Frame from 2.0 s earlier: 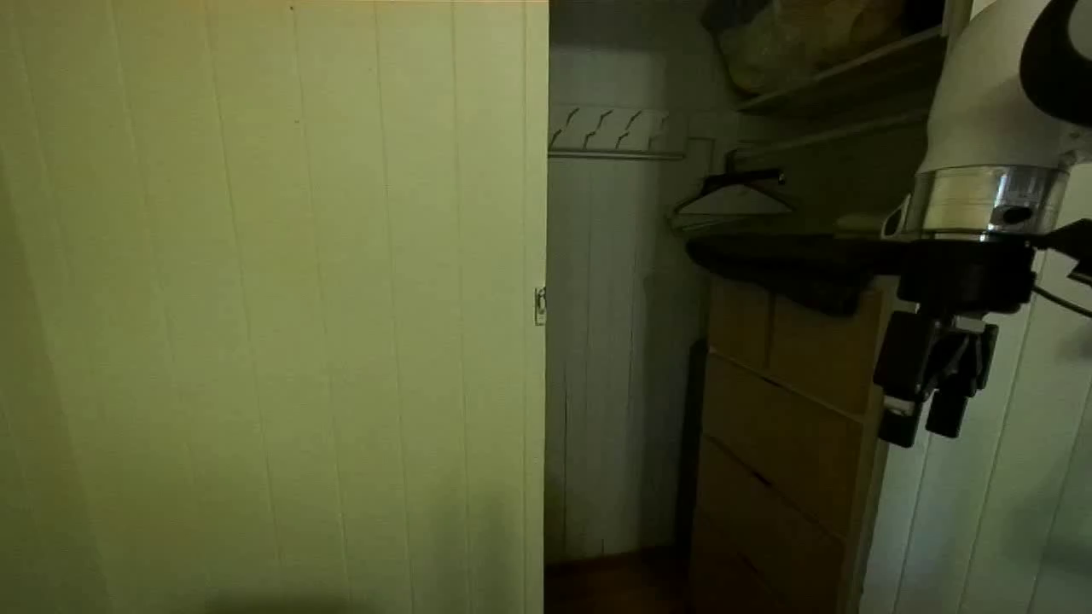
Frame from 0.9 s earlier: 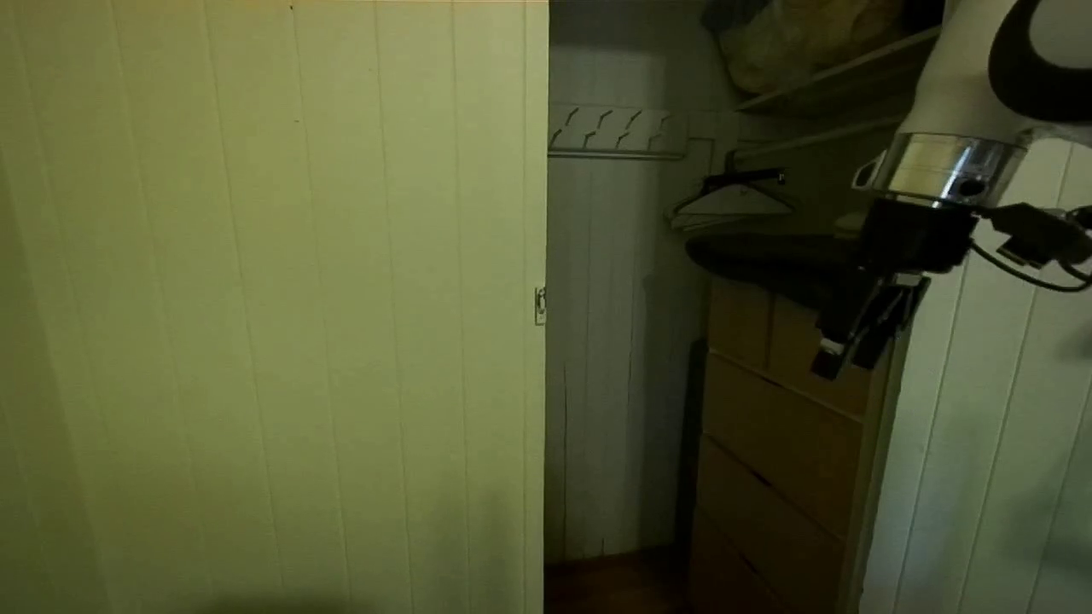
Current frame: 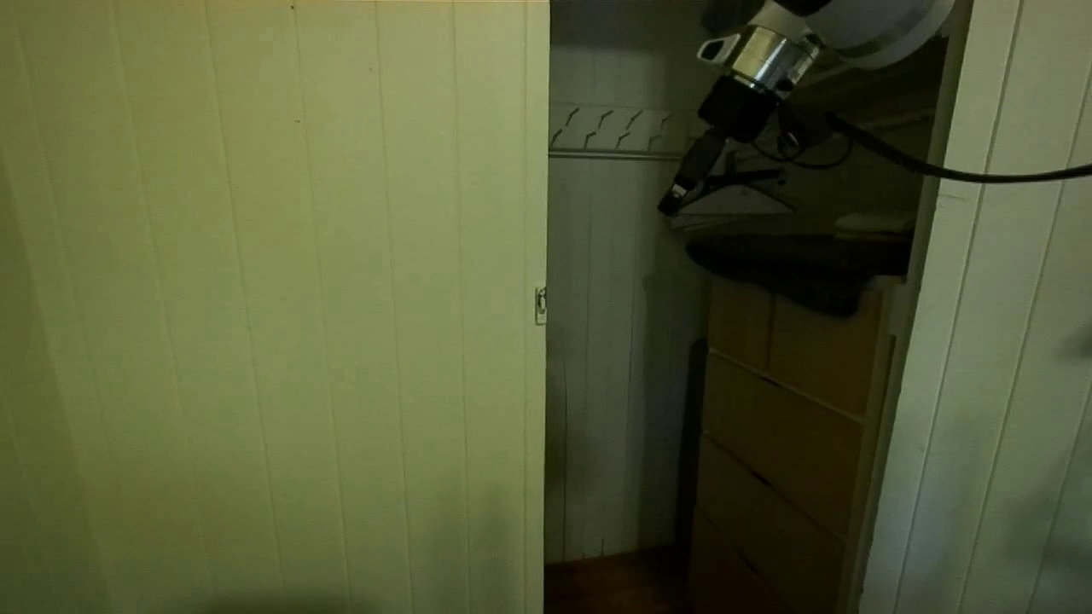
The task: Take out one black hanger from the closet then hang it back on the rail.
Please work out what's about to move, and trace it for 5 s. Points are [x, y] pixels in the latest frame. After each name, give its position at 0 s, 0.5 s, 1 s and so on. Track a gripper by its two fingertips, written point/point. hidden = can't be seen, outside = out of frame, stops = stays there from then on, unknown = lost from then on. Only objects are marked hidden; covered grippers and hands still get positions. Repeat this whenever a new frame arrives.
gripper: [672, 208]/[667, 215] [640, 177]/[634, 179] [625, 180]/[620, 182] [563, 179]/[560, 180] [531, 168]/[529, 168] [533, 175]/[532, 178] [526, 187]/[529, 193] [520, 193]/[523, 200] [515, 191]/[517, 194] stops

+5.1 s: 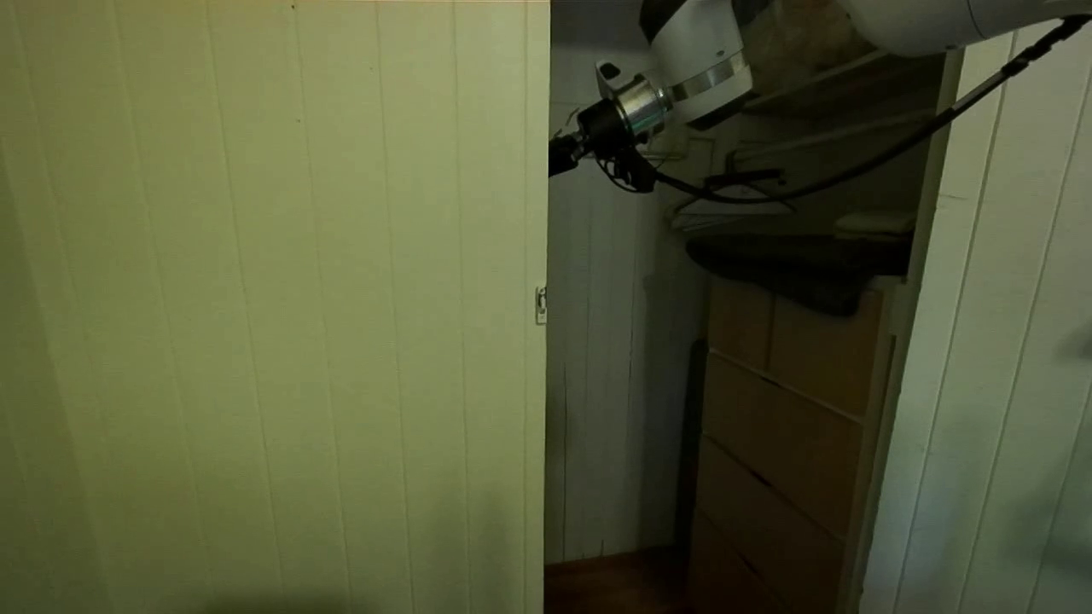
black clothes hanger: hidden hidden [504, 126] [545, 100] [598, 98] [644, 106] [673, 115] [702, 125] [698, 141] [669, 155] [657, 162]
gripper: [513, 184]/[514, 184] [522, 167]/[522, 168] [551, 127]/[551, 127] [609, 111]/[610, 110] [697, 90]/[697, 90] [750, 72]/[751, 71] [796, 69]/[796, 68] [822, 78]/[821, 78] [746, 143]/[744, 143] [675, 170]/[673, 171] [712, 166]/[709, 167]

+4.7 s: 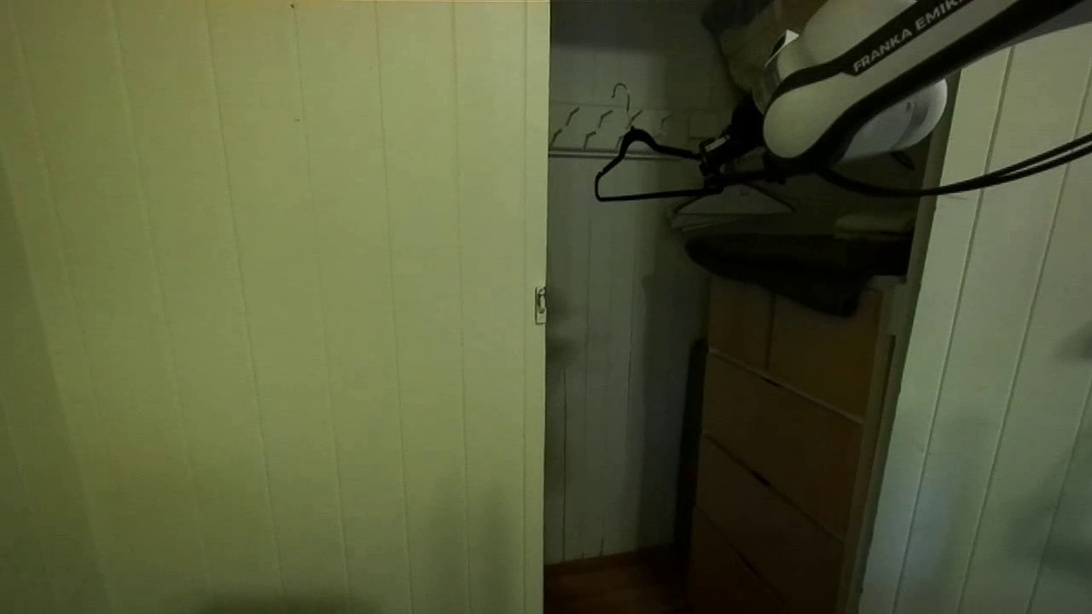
black clothes hanger: [655, 162] [659, 161] [659, 161] [633, 161] [556, 144] [520, 114] [520, 124] [520, 147] hidden hidden hidden
gripper: [704, 169]/[702, 170] [711, 166]/[708, 167] [711, 167]/[708, 168] [688, 168]/[685, 169] [599, 148]/[598, 150] [579, 112]/[578, 113] [576, 124]/[574, 125] [563, 159]/[562, 160] [535, 153]/[534, 153] [518, 165]/[517, 166] [519, 174]/[518, 175]

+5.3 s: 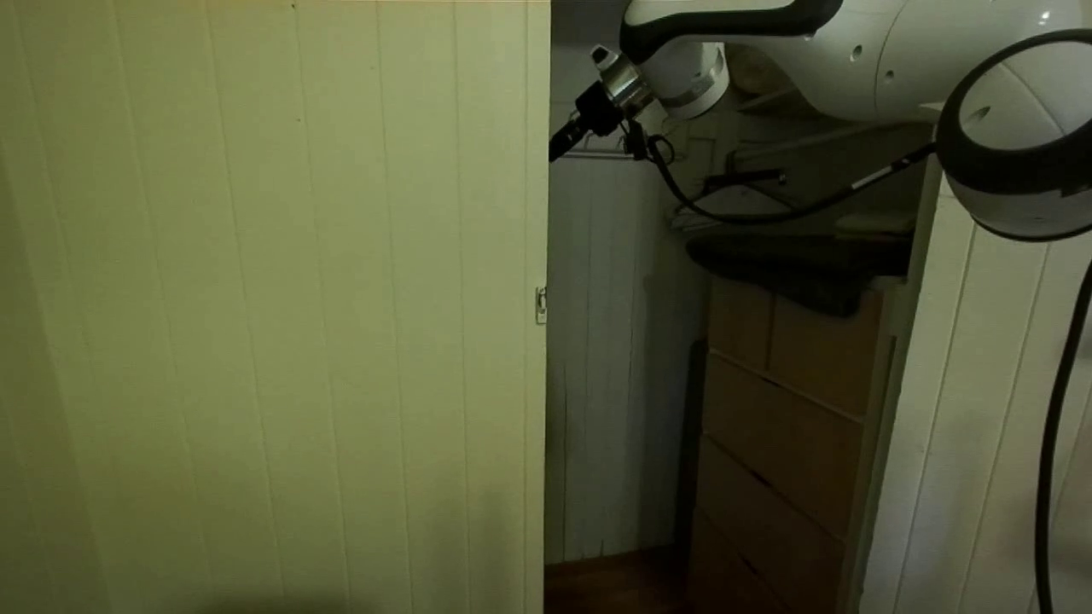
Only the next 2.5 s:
gripper: [534, 167]/[530, 171] [564, 125]/[549, 132] [593, 75]/[563, 72] [614, 65]/[573, 54] [619, 61]/[569, 39] [627, 48]/outside

